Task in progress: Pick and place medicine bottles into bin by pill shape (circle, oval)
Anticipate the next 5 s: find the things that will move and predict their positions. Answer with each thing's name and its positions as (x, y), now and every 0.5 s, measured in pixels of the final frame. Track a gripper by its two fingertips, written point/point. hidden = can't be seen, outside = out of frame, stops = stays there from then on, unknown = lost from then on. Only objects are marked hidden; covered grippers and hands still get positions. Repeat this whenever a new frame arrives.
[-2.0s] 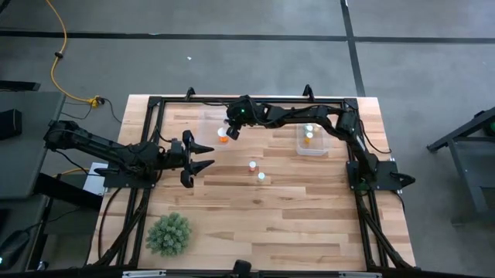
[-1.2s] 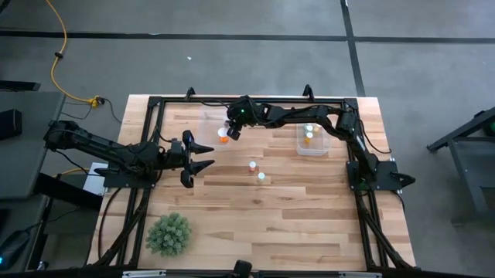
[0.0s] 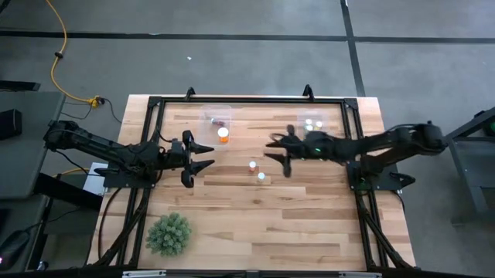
robot's right gripper: (264, 153)/(265, 146) (270, 160)/(270, 152) (270, 160)/(270, 152) (265, 165)/(267, 157) (260, 174)/(264, 164) (257, 178)/(262, 169) (259, 180)/(264, 171) stops

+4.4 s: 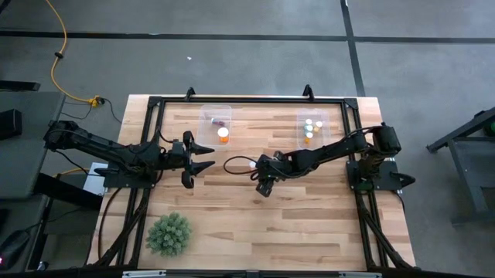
robot's right gripper: (259, 179)/(263, 172) (258, 180)/(262, 173) (259, 179)/(261, 174) (259, 181)/(261, 176) (259, 185)/(260, 180) (264, 182)/(265, 177) (285, 155)/(287, 150) (314, 133)/(319, 131) stops

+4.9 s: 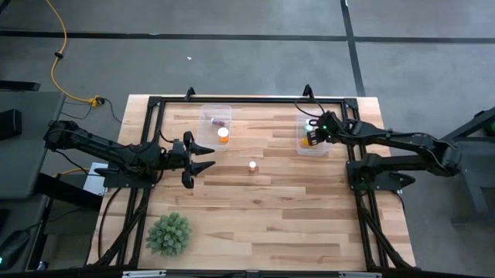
robot's right gripper: (316, 134)/(322, 132) (315, 129)/(323, 126) (286, 135)/(290, 129) (280, 159)/(281, 150) (280, 160)/(281, 151) (275, 165)/(276, 157) (253, 172)/(254, 164) (248, 171)/(250, 162) (251, 169)/(254, 161) stops

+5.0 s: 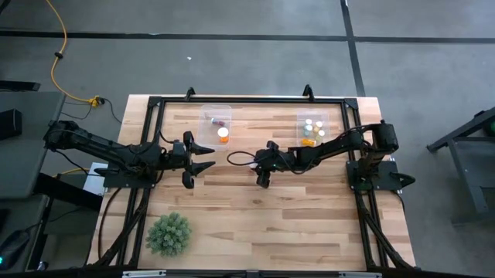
small red bottle with white cap: (253, 167) (253, 167) (267, 158) (280, 150) (288, 145) hidden hidden hidden hidden (303, 131) (303, 131)
robot's right gripper: (252, 169)/(254, 161) (252, 169)/(254, 162) (252, 167)/(253, 163) (263, 161)/(265, 156) (295, 136)/(299, 133) (303, 129)/(307, 127) (302, 131)/(306, 129) (302, 131)/(306, 130) (300, 129)/(309, 126) (285, 136)/(292, 129) (272, 163)/(273, 152)

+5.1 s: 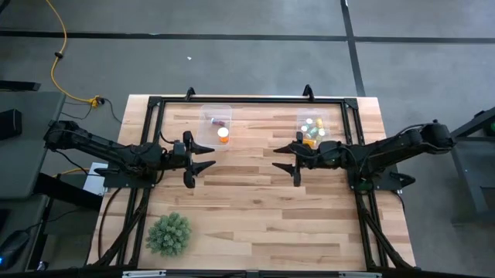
robot's left gripper: (215, 151)/(216, 162) (215, 151)/(216, 162) (199, 143)/(201, 152) (188, 138)/(189, 139) (195, 148)/(195, 148) stops
robot's right gripper: (272, 163)/(273, 152) (272, 163)/(273, 152) (272, 164)/(273, 152) (272, 163)/(273, 152) (272, 163)/(274, 152) (274, 160)/(276, 150) (292, 159)/(292, 158) (306, 164)/(306, 164) stops

